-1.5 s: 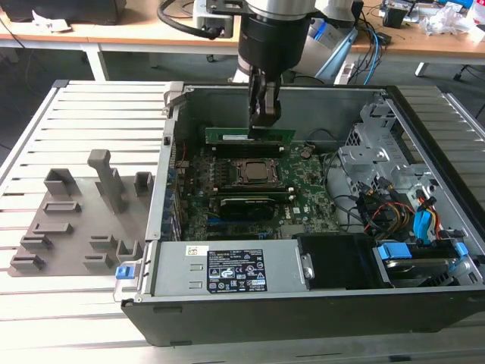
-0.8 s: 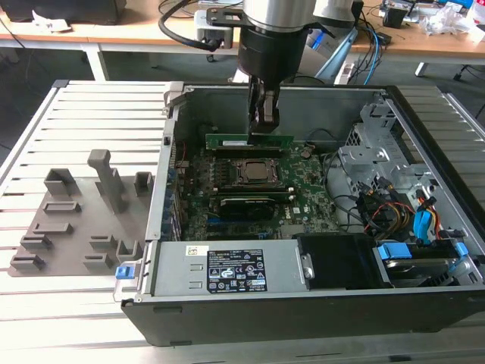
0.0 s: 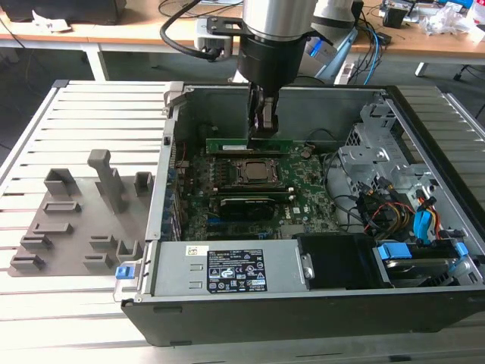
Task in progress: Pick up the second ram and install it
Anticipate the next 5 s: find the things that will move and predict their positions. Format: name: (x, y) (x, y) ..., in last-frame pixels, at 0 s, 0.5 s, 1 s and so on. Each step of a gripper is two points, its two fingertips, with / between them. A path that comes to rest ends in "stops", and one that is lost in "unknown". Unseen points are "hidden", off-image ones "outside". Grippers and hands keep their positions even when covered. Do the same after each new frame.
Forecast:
green RAM stick: (249, 146) (249, 148) (249, 150) (249, 152) (249, 154) (248, 156) (248, 158) (248, 160) stops
gripper: (250, 154)/(250, 155) (250, 155)/(250, 157) (250, 157)/(250, 159) (250, 159)/(250, 161) (250, 162)/(250, 164) (249, 164)/(250, 165) (249, 166)/(249, 167) (249, 168)/(249, 170) stops

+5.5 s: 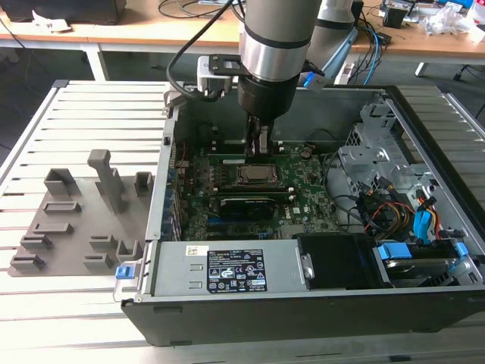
green RAM stick: (248, 160) (247, 162) (247, 164) (247, 167) (247, 170) (246, 173) (251, 180) (254, 184) stops
gripper: (249, 166)/(249, 168) (249, 168)/(249, 170) (248, 172)/(248, 174) (248, 174)/(248, 176) (248, 175)/(248, 177) (248, 180)/(248, 182) (257, 186)/(258, 188) (257, 189)/(257, 191) stops

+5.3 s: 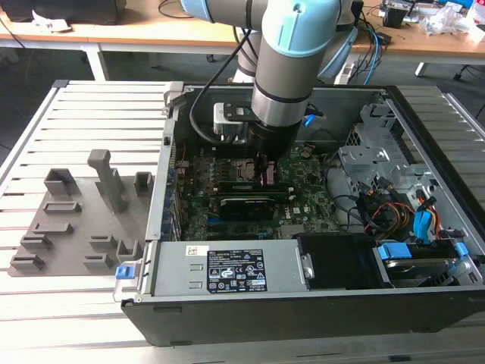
gripper: (257, 192)/(257, 193) (257, 191)/(257, 193) (257, 191)/(257, 193) (257, 192)/(257, 193) (257, 192)/(257, 194) (257, 188)/(257, 193) (257, 175)/(258, 180) (258, 166)/(258, 166) (258, 166)/(258, 166) (258, 166)/(258, 166) (277, 170)/(277, 170)

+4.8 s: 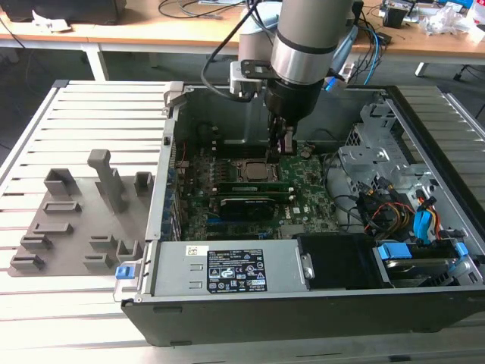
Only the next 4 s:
gripper: (269, 167)/(269, 167) (283, 176)/(283, 176) (283, 187)/(283, 187) (283, 188)/(283, 189) (259, 188)/(259, 188) (237, 189)/(237, 189) (233, 191)/(233, 191) (242, 189)/(242, 189) (254, 181)/(254, 181)

